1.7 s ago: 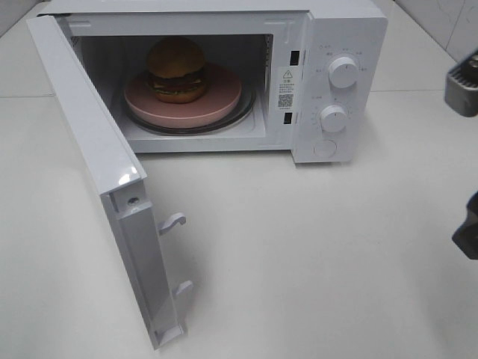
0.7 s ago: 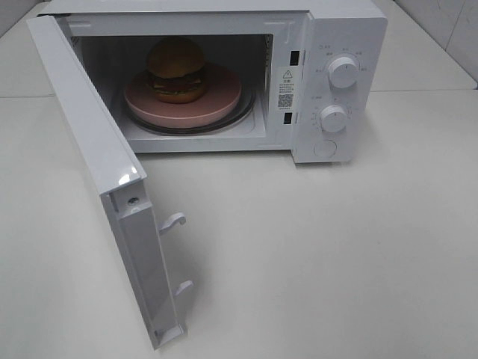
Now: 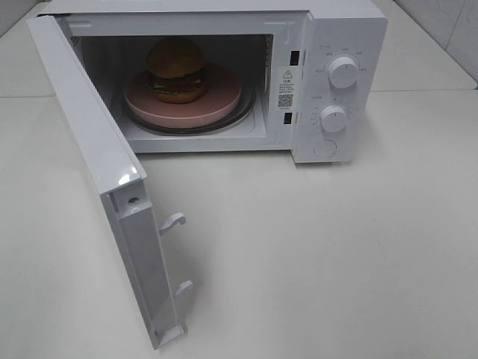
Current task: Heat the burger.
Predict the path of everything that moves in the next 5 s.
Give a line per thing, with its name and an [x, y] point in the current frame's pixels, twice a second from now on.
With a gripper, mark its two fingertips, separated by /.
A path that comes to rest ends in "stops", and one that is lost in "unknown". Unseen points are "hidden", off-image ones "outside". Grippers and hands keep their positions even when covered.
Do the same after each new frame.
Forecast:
white microwave door: [101, 166] [101, 166] [101, 166] [101, 166] [101, 166] [101, 166] [101, 166] [101, 166] [101, 166] [104, 164] [146, 139]
left gripper: outside outside outside outside outside outside outside outside outside [36, 104]/[39, 114] [78, 90]/[81, 99]

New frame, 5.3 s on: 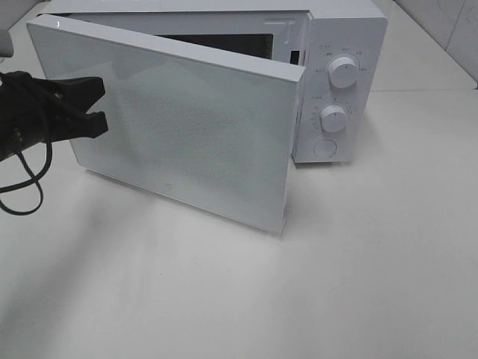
white microwave door: [169, 125] [176, 108] [180, 97] [181, 94] stops
left gripper: [100, 82]/[104, 91] [144, 68]/[148, 78] [189, 61]/[192, 71] [229, 58]/[232, 67] [231, 50]/[233, 59] [247, 69]/[253, 81] [266, 94]/[277, 111] [219, 145]/[224, 180] [128, 157]/[131, 207] [63, 123]/[73, 179] outside

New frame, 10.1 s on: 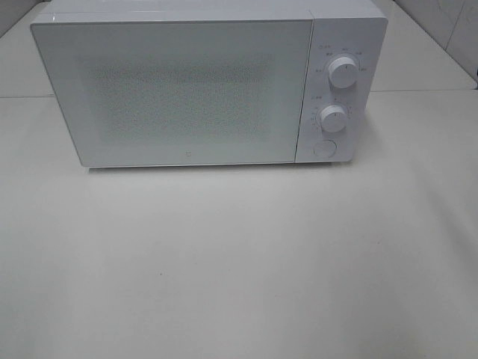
right gripper: outside [430, 99]/[438, 91] [404, 110]/[433, 117] [362, 123]/[397, 128] [319, 135]/[360, 140] [316, 117]/[360, 121] [305, 117]/[354, 120] [303, 111]/[354, 113] [302, 117]/[354, 118] [310, 117]/[350, 118] [320, 115]/[345, 120]

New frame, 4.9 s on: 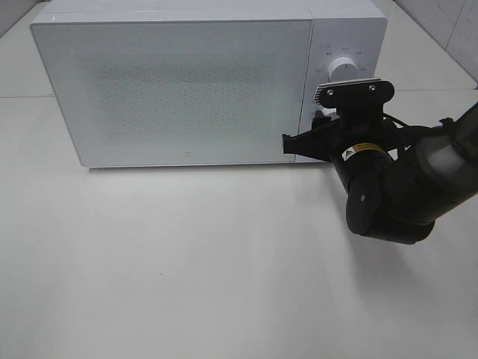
right gripper: [319, 117]/[346, 118] [326, 110]/[340, 127] [334, 106]/[331, 131] [336, 106]/[329, 131] [329, 105]/[323, 136] [319, 99]/[316, 137] [318, 81]/[321, 110] [319, 70]/[328, 88] [325, 94]/[343, 86] [340, 118]/[363, 88] [393, 145]/[413, 103]

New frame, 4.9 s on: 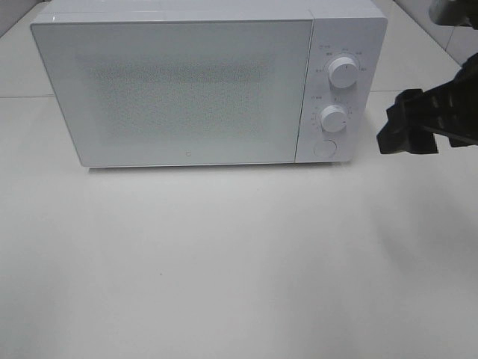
right gripper: [381, 142]/[399, 100] [443, 159]/[469, 112] outside outside outside outside outside outside outside outside outside

